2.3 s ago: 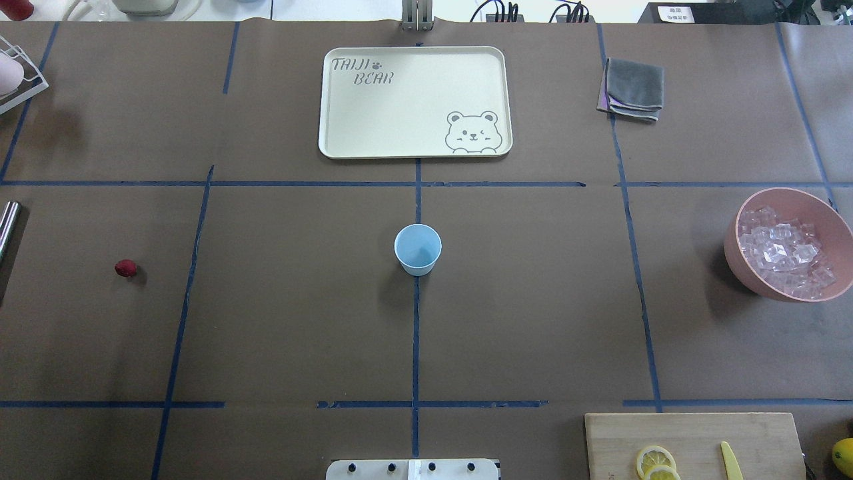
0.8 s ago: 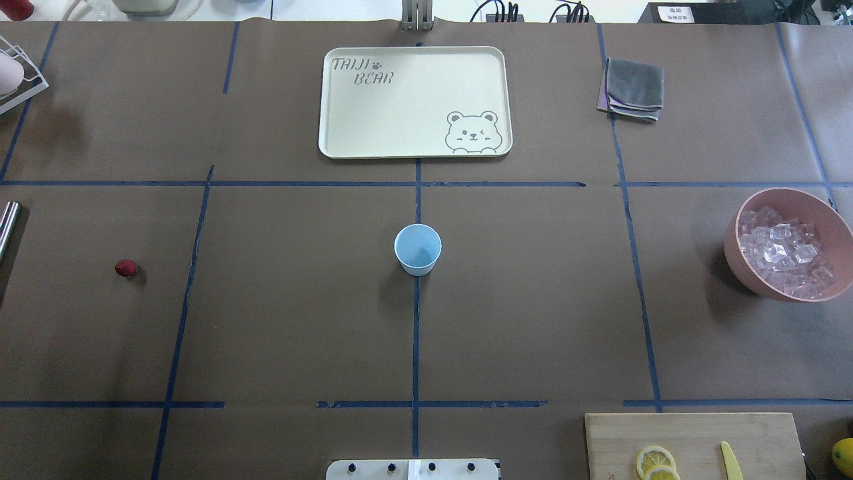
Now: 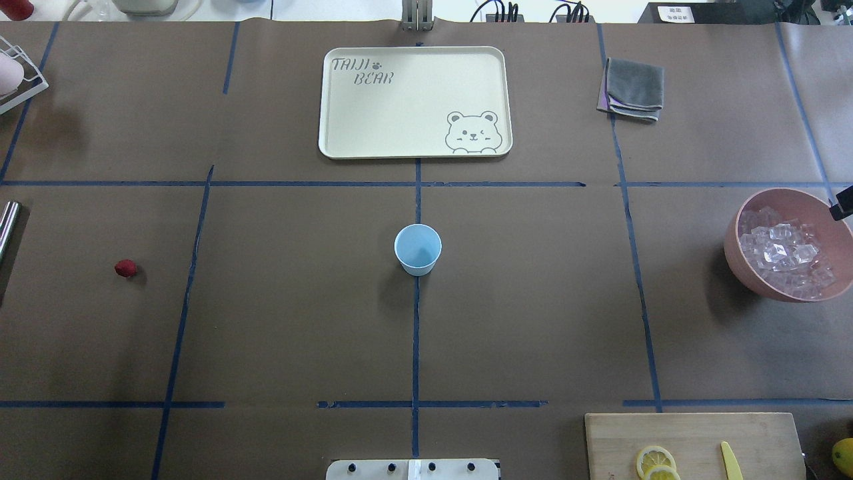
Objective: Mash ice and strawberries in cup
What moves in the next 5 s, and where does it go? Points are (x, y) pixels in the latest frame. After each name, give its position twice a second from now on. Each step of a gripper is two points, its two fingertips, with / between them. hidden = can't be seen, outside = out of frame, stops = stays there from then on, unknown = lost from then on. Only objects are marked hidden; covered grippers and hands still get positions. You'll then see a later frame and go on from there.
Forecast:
clear ice cube: (804, 261) (804, 261) (804, 261) (804, 261) (804, 261) (804, 261) (806, 261) (833, 258) hidden (717, 172) (651, 187)
robot's right gripper: (834, 214)/outside (815, 239)/outside (805, 246)/(838, 237) (796, 250)/(828, 241) (792, 256)/(821, 247) (793, 259)/(822, 250) (797, 260)/(814, 254) (817, 260)/(829, 256) (852, 229)/outside (762, 176)/(776, 173) (574, 188)/(588, 186)

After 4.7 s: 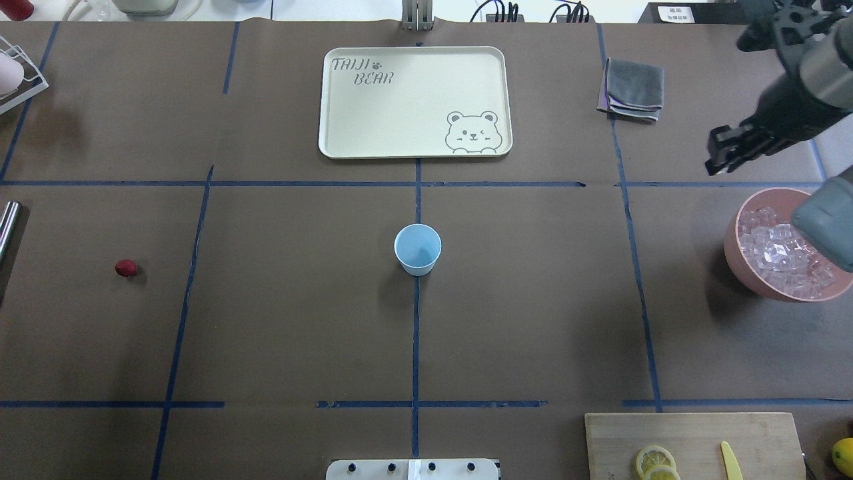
clear ice cube: (717, 172) (621, 194) (525, 217) (429, 239) (418, 248) (418, 256) stops
robot's right gripper: (704, 171)/(717, 169) (522, 202)/(536, 200) (426, 233)/(440, 231) (411, 240)/(424, 237) (411, 240)/(424, 237) (399, 241)/(437, 234) (393, 239)/(442, 230) (386, 223)/(441, 215) (487, 178)/(550, 175) (679, 190)/(742, 182) (766, 228)/(823, 225)

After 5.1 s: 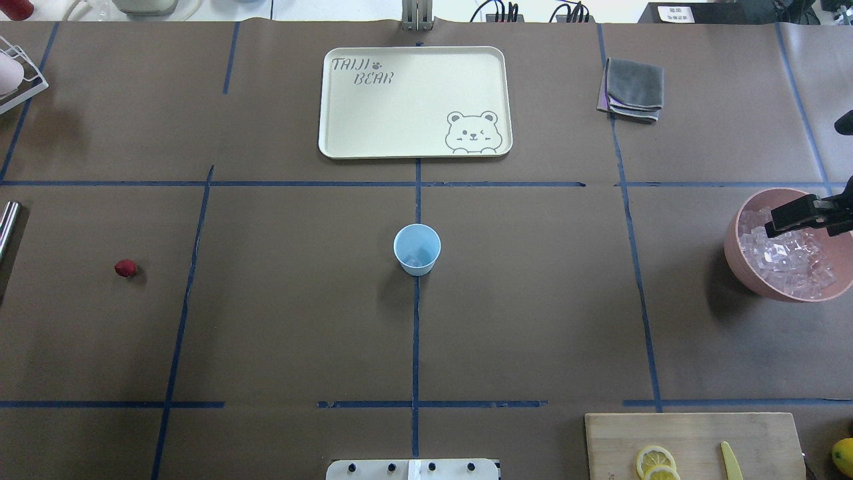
clear ice cube: (774, 253) (774, 253) (774, 253) (774, 253) (774, 253) (774, 253) (775, 252) (791, 226) (695, 193) (517, 193) (423, 213)
robot's right gripper: (769, 231)/(825, 229) (768, 240)/(824, 242) (754, 253)/(808, 253) (753, 254)/(806, 255) (750, 252)/(800, 253) (751, 252)/(792, 253) (762, 252)/(776, 252) (778, 222)/(792, 223) (692, 188)/(706, 188) (511, 195)/(524, 194) (414, 215)/(427, 214)

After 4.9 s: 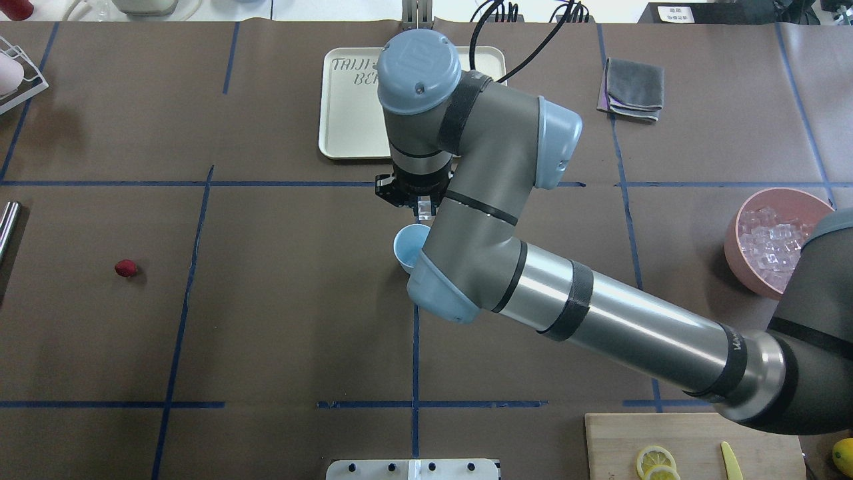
clear ice cube: (424, 209) (414, 237) (413, 241) hidden hidden hidden hidden (417, 251) stops
robot's right gripper: (419, 211)/(432, 210) (412, 239)/(424, 238) (410, 242)/(423, 241) (409, 242)/(423, 241) (398, 240)/(432, 239) (397, 240)/(430, 238) (383, 237)/(435, 234) (412, 188)/(472, 189) (621, 150)/(684, 149) (771, 183)/(832, 183) (777, 197)/(833, 205)

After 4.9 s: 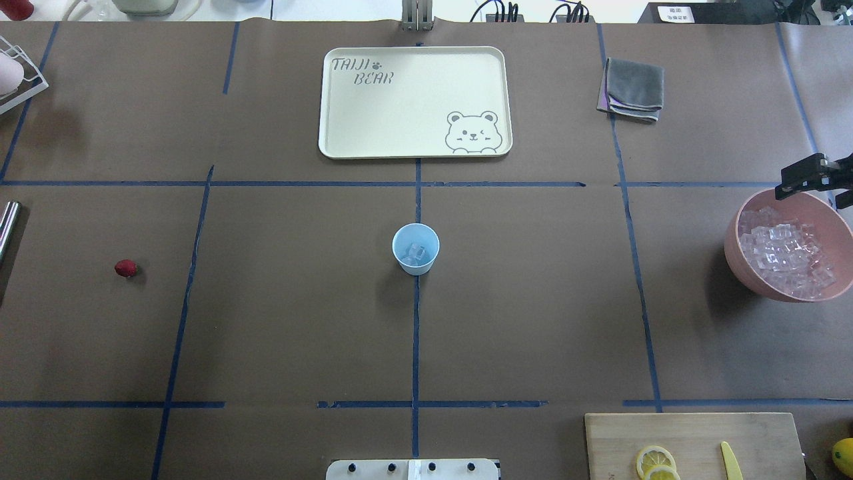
clear ice cube: (781, 233) (781, 233) (781, 233) (781, 233) (781, 233) (781, 233) (781, 233) (787, 228) (783, 214) (676, 202) (532, 215)
robot's right gripper: (778, 195)/(834, 203) (755, 219)/(809, 222) (755, 230)/(808, 229) (756, 233)/(807, 231) (757, 233)/(800, 232) (760, 233)/(798, 233) (761, 233)/(794, 232) (779, 225)/(791, 225) (787, 211)/(801, 211) (666, 198)/(679, 196) (521, 214)/(535, 212)

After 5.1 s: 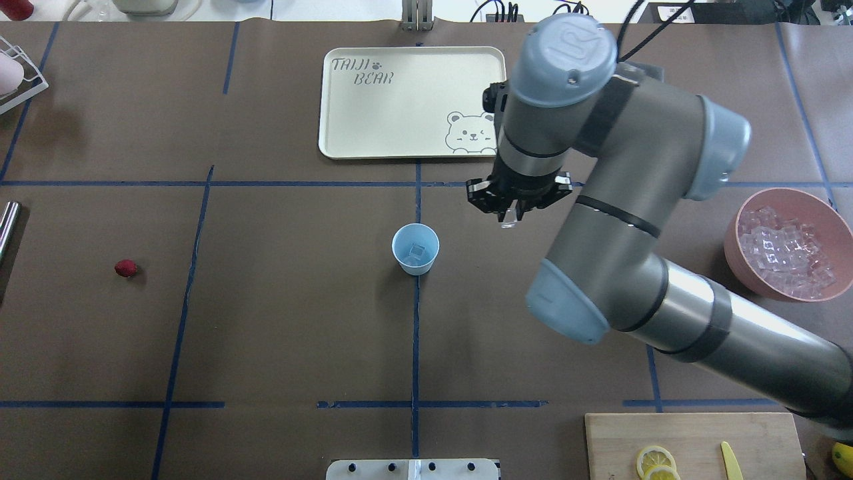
clear ice cube: (508, 217) (461, 223) (415, 228) (407, 232) (412, 235) hidden hidden (417, 256) stops
robot's left gripper: outside outside outside outside outside outside outside outside outside/(52, 208) (69, 230)/(117, 228) (94, 253)/(142, 252)
robot's right gripper: (500, 216)/(514, 215) (411, 221)/(424, 220) (398, 228)/(411, 228) (406, 232)/(418, 232) (408, 233)/(421, 233) (399, 232)/(428, 232) (385, 228)/(440, 228) (432, 196)/(489, 198) (556, 140)/(614, 140) (714, 117)/(772, 110) (799, 124)/outside

